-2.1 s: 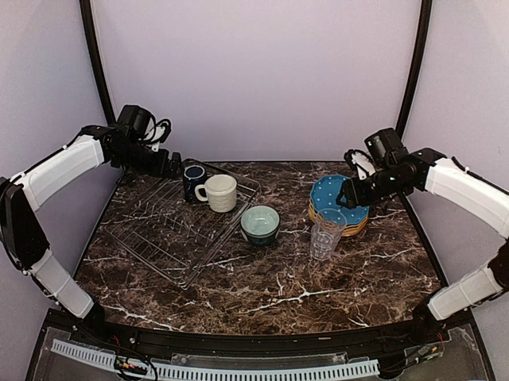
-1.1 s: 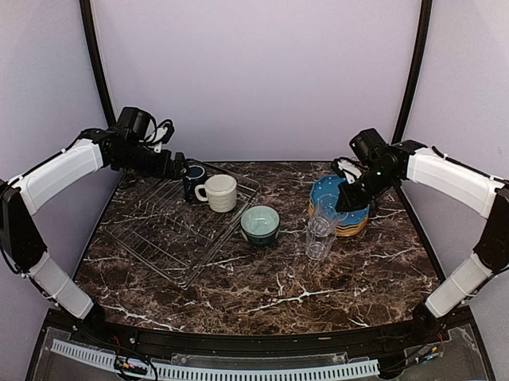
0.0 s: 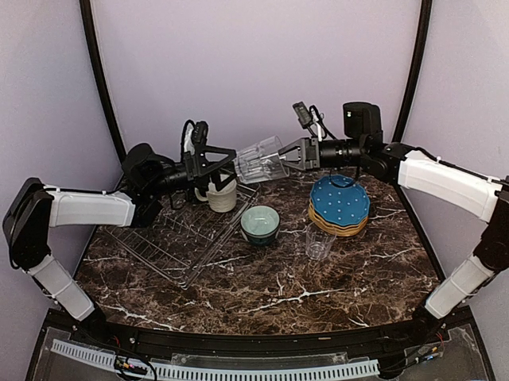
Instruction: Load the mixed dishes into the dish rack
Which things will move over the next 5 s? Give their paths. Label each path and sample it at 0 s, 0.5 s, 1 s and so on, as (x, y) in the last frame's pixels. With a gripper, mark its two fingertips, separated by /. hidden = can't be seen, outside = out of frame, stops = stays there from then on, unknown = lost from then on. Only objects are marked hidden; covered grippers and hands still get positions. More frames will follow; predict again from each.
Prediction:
clear drinking glass: (262, 160) (259, 162) (259, 163) (222, 140) (215, 168) (211, 201) (212, 216) (215, 215) stops
clear drinking glass: (321, 241) (321, 241) (321, 241) (321, 241) (321, 241) (321, 241) (321, 241) (321, 241) (321, 241) (319, 240) (303, 223)
robot's left gripper: (243, 168)/(235, 154) (255, 174)/(244, 160) (255, 173)/(247, 162) (208, 147)/(216, 140) (188, 188)/(206, 191) (199, 206)/(216, 214) (205, 207)/(221, 216) (206, 205)/(224, 215) (205, 201)/(228, 213) (196, 176)/(221, 188) (197, 186)/(222, 194)
robot's right gripper: (271, 158)/(272, 158) (268, 161)/(268, 161) (266, 162)/(269, 163) (283, 158)/(293, 159) (288, 174)/(301, 174) (295, 184)/(312, 184) (312, 205)/(334, 202) (321, 217)/(344, 212) (326, 231)/(343, 226) (327, 230)/(332, 229) (316, 220)/(317, 220)

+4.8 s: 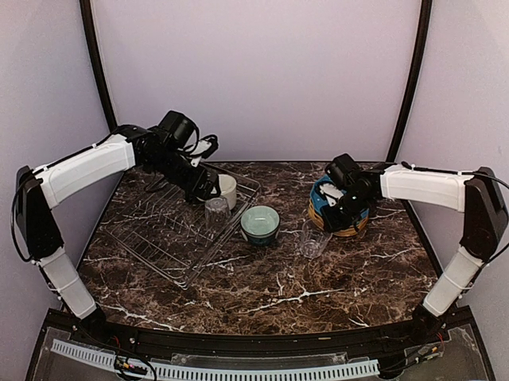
clear drinking glass: (315, 238) (277, 193) (257, 179) (245, 174) (239, 171) (220, 160) (195, 179) (189, 199) (192, 205) stops
robot's left gripper: (194, 183)/(220, 195) (216, 189)/(231, 187) (233, 182)/(231, 171) (243, 183)/(234, 173) (243, 182)/(235, 175) (211, 164)/(215, 159) (175, 175)/(194, 180) (173, 192)/(191, 202) (181, 196)/(198, 205) (187, 196)/(205, 206) (187, 192)/(209, 203)
robot's right gripper: (326, 229)/(327, 228) (291, 183)/(292, 183) (264, 172)/(264, 172) (258, 171)/(258, 171) (256, 171)/(257, 172) (262, 174)/(270, 178) (271, 183)/(281, 185) (278, 186)/(290, 187) (283, 193)/(296, 193) (285, 197)/(299, 197) (286, 199)/(300, 199)

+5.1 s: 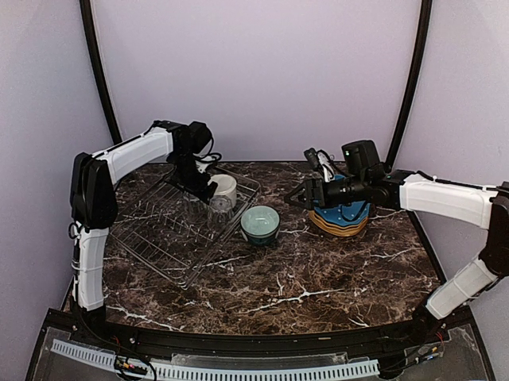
robot's left gripper: (186, 192)/(210, 204) (170, 165)/(196, 178) (162, 168)/(189, 179) (163, 163)/(191, 170) (165, 166)/(193, 173) (166, 167)/(194, 174) (169, 168)/(196, 175) (172, 171)/(198, 178) (172, 171)/(199, 178) (175, 173)/(201, 179) (191, 178)/(214, 178)
robot's right gripper: (286, 199)/(300, 199) (313, 193)/(332, 194) (360, 188)/(377, 191) (362, 197)/(371, 198) (362, 196)/(365, 196) (367, 195)/(368, 195) (369, 202)/(370, 202) (365, 205)/(368, 206) (364, 205)/(367, 206) (365, 204)/(366, 205) (359, 201)/(360, 201)

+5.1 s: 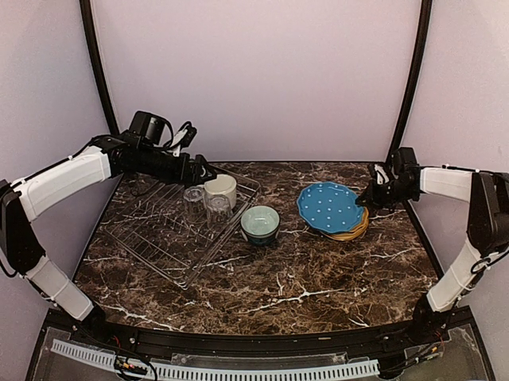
blue polka-dot plate: (330, 207) (310, 206) (294, 202) (291, 199) (287, 199) (252, 181) (183, 163) (145, 168) (138, 183) (138, 192) (142, 203)
robot's left gripper: (194, 178)/(216, 176) (234, 200)/(255, 196) (253, 209)/(272, 200) (264, 207)/(274, 201) (264, 203)/(269, 200) (236, 186)/(241, 184) (152, 148)/(158, 149) (120, 159)/(125, 163) (119, 172)/(125, 175) (122, 179)/(128, 183) (127, 193)/(132, 197)
robot's right gripper: (357, 201)/(358, 202) (333, 199)/(334, 199) (322, 195)/(323, 196) (319, 191)/(320, 192) (317, 194)/(319, 194) (310, 179)/(321, 184) (309, 180)/(319, 184) (306, 187)/(316, 191) (305, 188)/(315, 192) (305, 188)/(315, 192) (314, 191)/(328, 194)

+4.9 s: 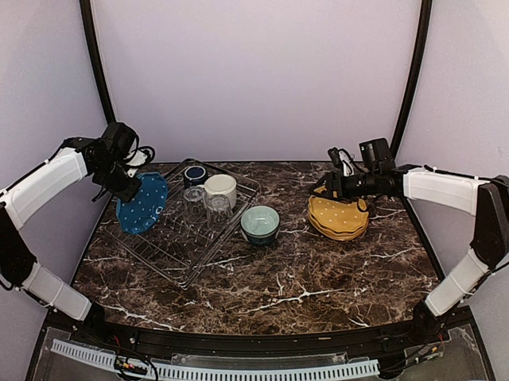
yellow polka-dot plate: (339, 209) (339, 209) (339, 209) (339, 209) (339, 209) (343, 209) (342, 210) (340, 210) (338, 209) (312, 207) (286, 206)
robot's left gripper: (126, 190)/(131, 194) (125, 194)/(137, 201) (112, 181)/(136, 192) (115, 175)/(142, 184) (117, 176)/(144, 185) (118, 177)/(144, 186) (118, 178)/(145, 187) (119, 178)/(145, 187) (123, 178)/(151, 184) (156, 177)/(181, 176) (226, 206)/(248, 198)
robot's right gripper: (310, 191)/(323, 194) (337, 190)/(353, 194) (353, 203)/(370, 206) (359, 205)/(369, 206) (362, 206)/(364, 207) (369, 202)/(370, 203) (366, 206)/(368, 207) (364, 207)/(366, 208) (365, 203)/(366, 204) (343, 197)/(344, 197) (311, 195)/(312, 195)

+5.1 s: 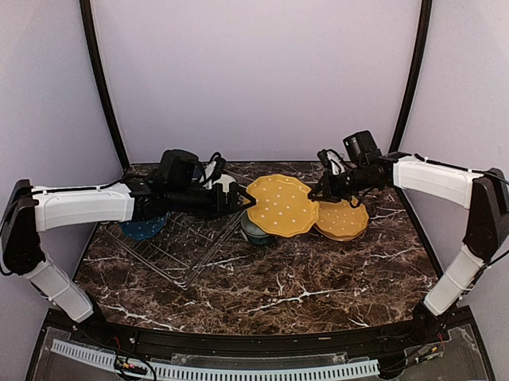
yellow polka-dot plate: (282, 206) (273, 204) (258, 197) (243, 190) (211, 184) (150, 181) (137, 192) (145, 203) (150, 212) stops
robot's left gripper: (232, 210)/(254, 201) (249, 214)/(262, 206) (252, 206)/(256, 203) (241, 205)/(245, 203) (169, 160)/(175, 161) (118, 166)/(124, 170) (122, 180)/(127, 184) (128, 189)/(133, 193) (136, 200)/(141, 203) (125, 188)/(144, 196) (116, 164)/(143, 172)
robot's right gripper: (309, 196)/(311, 196) (306, 197)/(307, 197) (305, 192)/(306, 193) (297, 187)/(306, 190) (297, 182)/(307, 184) (293, 187)/(303, 189) (293, 190)/(303, 192) (294, 190)/(304, 192) (328, 189)/(341, 192) (360, 201)/(375, 205) (362, 211)/(373, 213)

